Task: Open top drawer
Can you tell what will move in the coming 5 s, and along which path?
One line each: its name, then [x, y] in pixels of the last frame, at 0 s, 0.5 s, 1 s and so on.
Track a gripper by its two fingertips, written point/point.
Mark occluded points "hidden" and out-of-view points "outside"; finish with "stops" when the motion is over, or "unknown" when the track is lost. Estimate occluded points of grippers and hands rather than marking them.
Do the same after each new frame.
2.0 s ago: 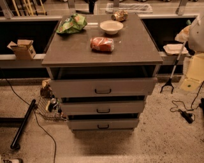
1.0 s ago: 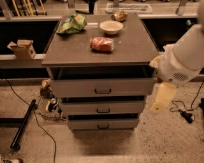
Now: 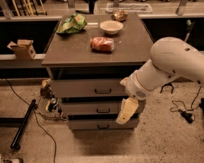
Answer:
grey drawer with black handle: [103, 83] [103, 83] [103, 83] [103, 83] [103, 83] [103, 83] [103, 83] [103, 85] [103, 87] [103, 91] [103, 90]
robot gripper with yellow fingers: [120, 123]/[121, 83] [120, 115]/[119, 79] [122, 108]/[120, 76] [123, 108]/[122, 76] [127, 106]/[127, 75] [131, 104]/[130, 74] [133, 102]/[132, 76] [133, 100]/[132, 83] [133, 97]/[133, 91] [134, 99]/[134, 95] [134, 99]/[133, 94]

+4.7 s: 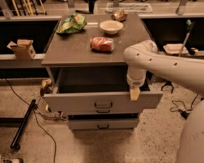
grey drawer with black handle: [103, 91] [103, 90] [103, 89] [103, 88] [103, 88] [103, 90] [103, 91] [103, 94] [104, 99] stops
robot gripper with yellow fingers: [134, 100]/[134, 96] [134, 99]/[133, 94] [134, 102]/[133, 87] [134, 107]/[133, 81] [135, 111]/[133, 81] [134, 112]/[132, 86] [133, 113]/[131, 91] [133, 112]/[131, 100] [134, 114]/[133, 110] [134, 114]/[133, 110] [136, 116]/[134, 105]

